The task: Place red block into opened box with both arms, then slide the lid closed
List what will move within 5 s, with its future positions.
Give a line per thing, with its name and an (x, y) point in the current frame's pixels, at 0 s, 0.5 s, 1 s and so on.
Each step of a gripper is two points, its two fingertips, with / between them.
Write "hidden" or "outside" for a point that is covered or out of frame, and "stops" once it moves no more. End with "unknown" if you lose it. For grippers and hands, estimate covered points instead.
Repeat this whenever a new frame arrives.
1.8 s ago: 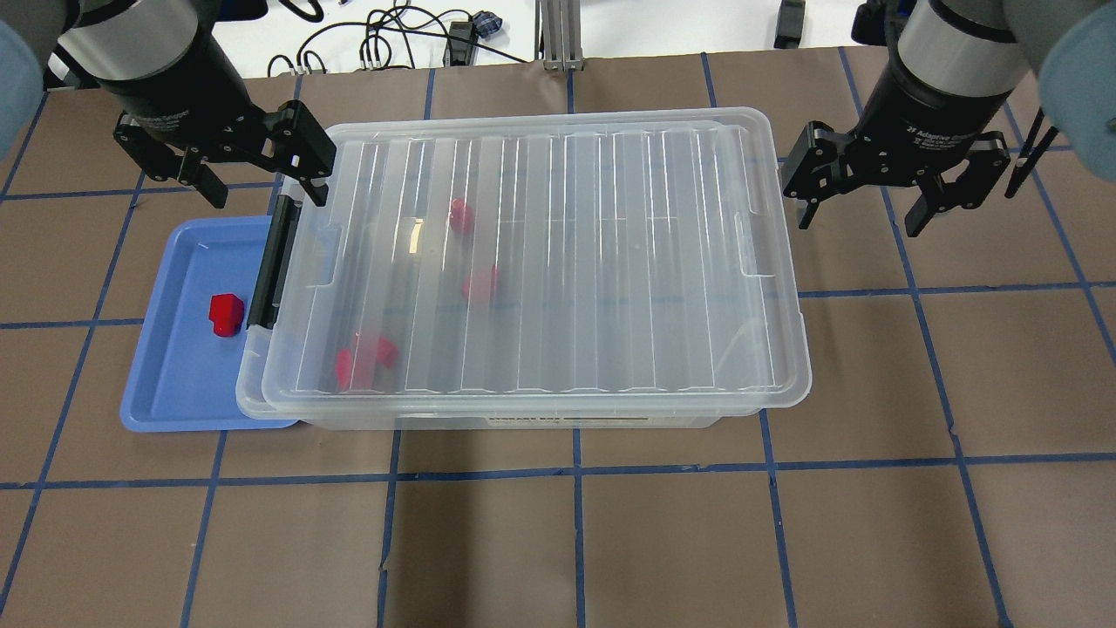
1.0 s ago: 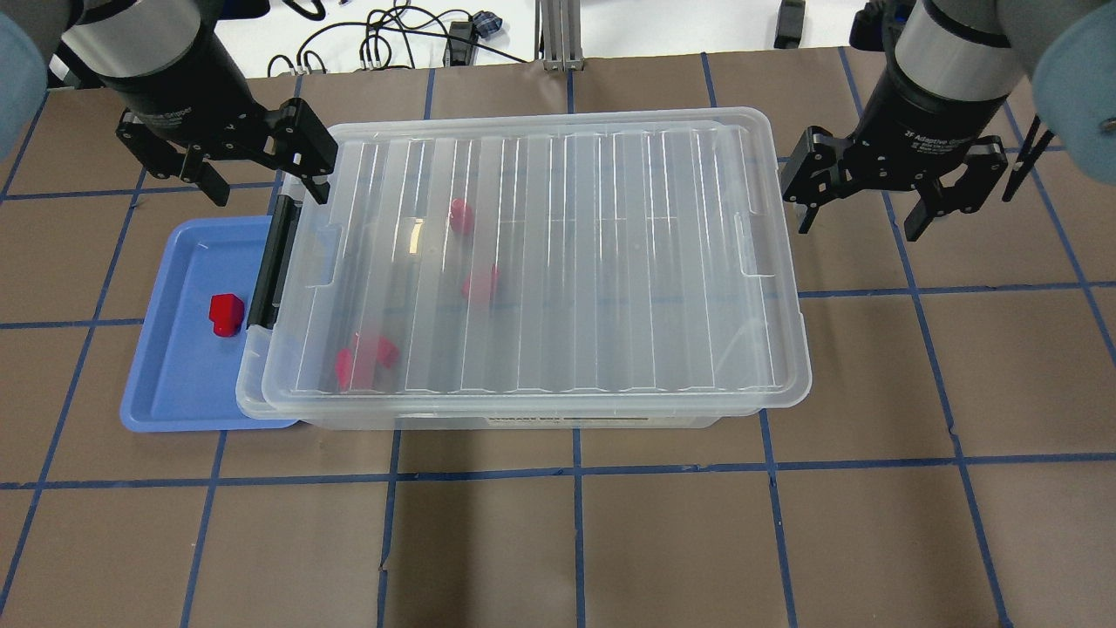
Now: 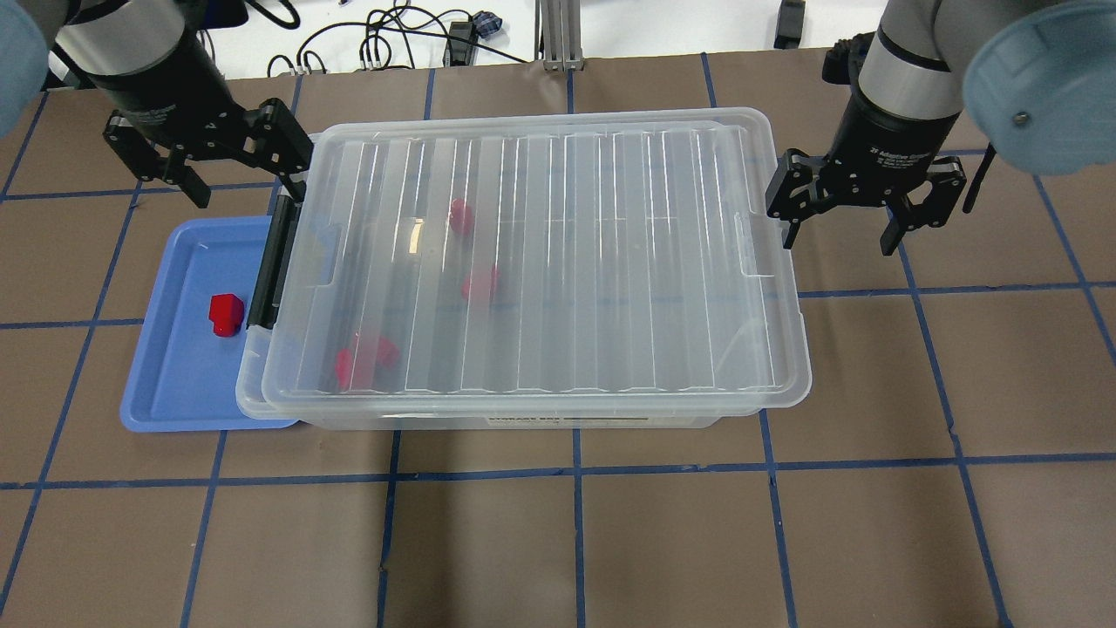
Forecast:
red block: (227, 314) (227, 314) (227, 314) (227, 314) (227, 314) (227, 314) (222, 309) (206, 295) (222, 230) (315, 233) (355, 260)
clear ribbed plastic lid: (541, 262) (543, 262) (544, 262) (554, 261) (585, 261) (616, 260) (653, 260) (677, 260) (697, 260) (711, 260) (711, 260)
robot's left gripper: (198, 203)/(284, 195) (129, 219)/(205, 209) (127, 255)/(189, 247) (165, 285)/(223, 278) (186, 310)/(242, 300) (196, 315)/(248, 306) (211, 307)/(236, 303) (183, 272)/(205, 268) (198, 209)/(224, 204) (303, 227)/(330, 221) (345, 253)/(369, 247)
robot's right gripper: (788, 241)/(877, 247) (766, 226)/(845, 231) (762, 230)/(837, 234) (779, 226)/(855, 229) (807, 225)/(885, 226) (838, 223)/(916, 222) (873, 223)/(952, 220) (908, 224)/(987, 218) (918, 224)/(997, 216) (935, 224)/(1013, 216) (946, 196)/(1028, 187)

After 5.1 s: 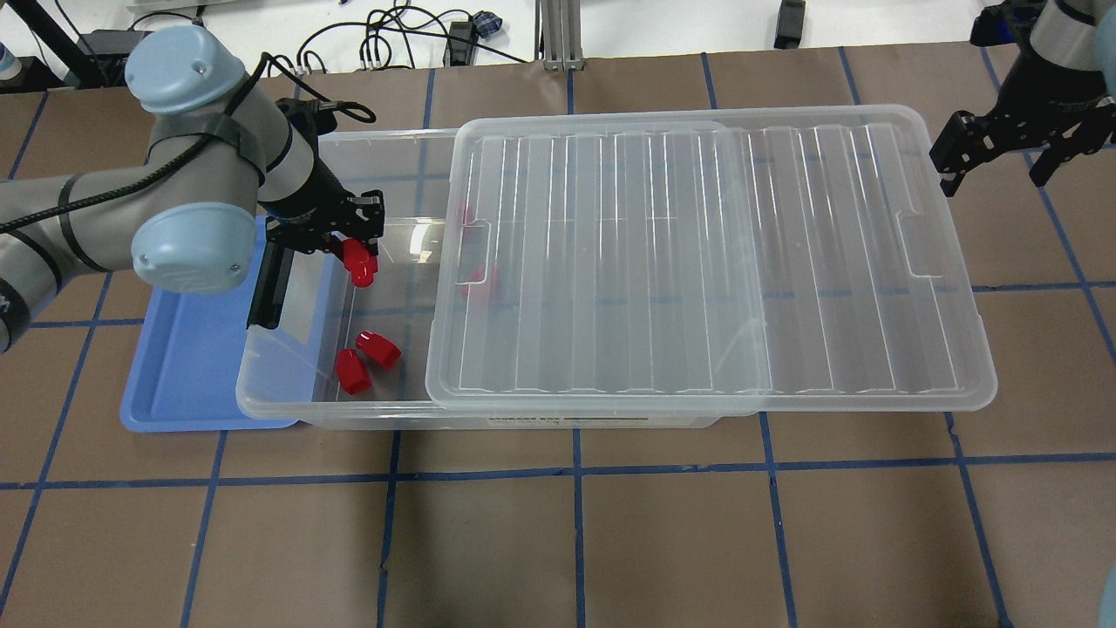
red block: (359, 263) (369, 276) (378, 289) (386, 301) (386, 309) stops
robot's left gripper: (348, 256)/(372, 250) (377, 271)/(401, 267) (374, 278)/(396, 277) (378, 295)/(400, 293) (376, 302)/(398, 300) (369, 301)/(397, 299) (338, 252)/(399, 247) (300, 210)/(374, 204) (263, 178)/(349, 175) (240, 180)/(330, 176) (237, 189)/(328, 185)
robot's right gripper: (948, 192)/(1031, 182) (957, 174)/(1043, 164) (960, 169)/(1047, 158) (959, 172)/(1046, 161) (956, 178)/(1043, 167) (956, 178)/(1043, 168) (956, 178)/(1042, 168) (955, 180)/(1041, 170) (958, 190)/(1043, 181) (980, 216)/(1065, 212) (966, 230)/(1049, 228)

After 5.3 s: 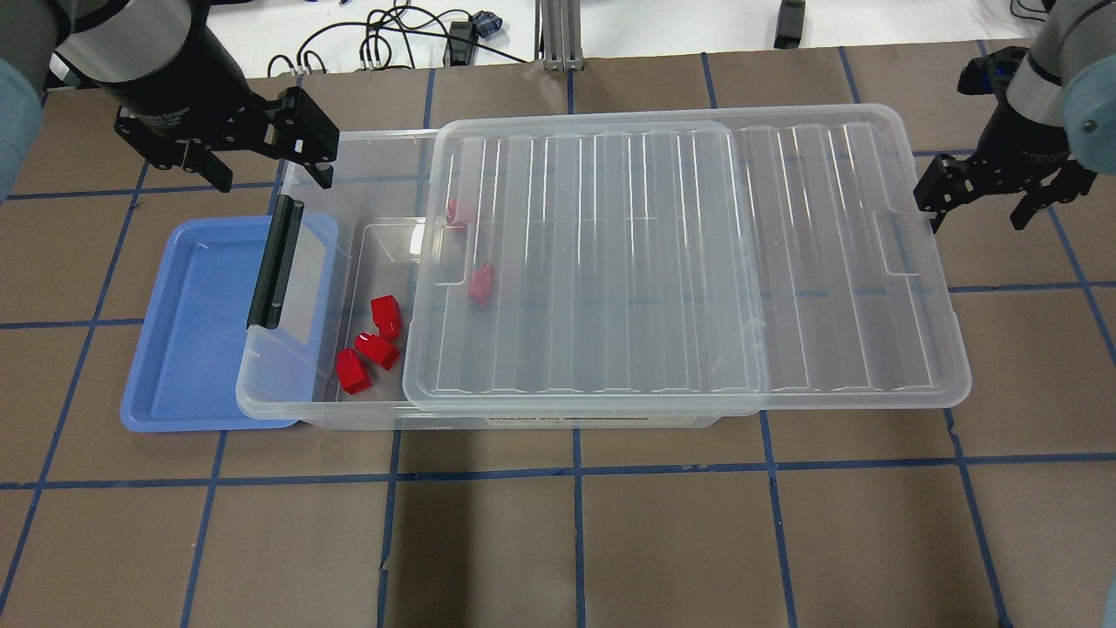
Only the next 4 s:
clear ribbed plastic lid: (687, 260) (651, 260) (583, 260) (548, 260) (540, 260) stops
robot's right gripper: (935, 227)/(1016, 223) (877, 223)/(956, 218) (830, 223)/(908, 220) (798, 224)/(874, 223) (784, 224)/(858, 225) (796, 206)/(872, 206) (824, 173)/(909, 172) (798, 196)/(896, 201) (779, 236)/(883, 243)

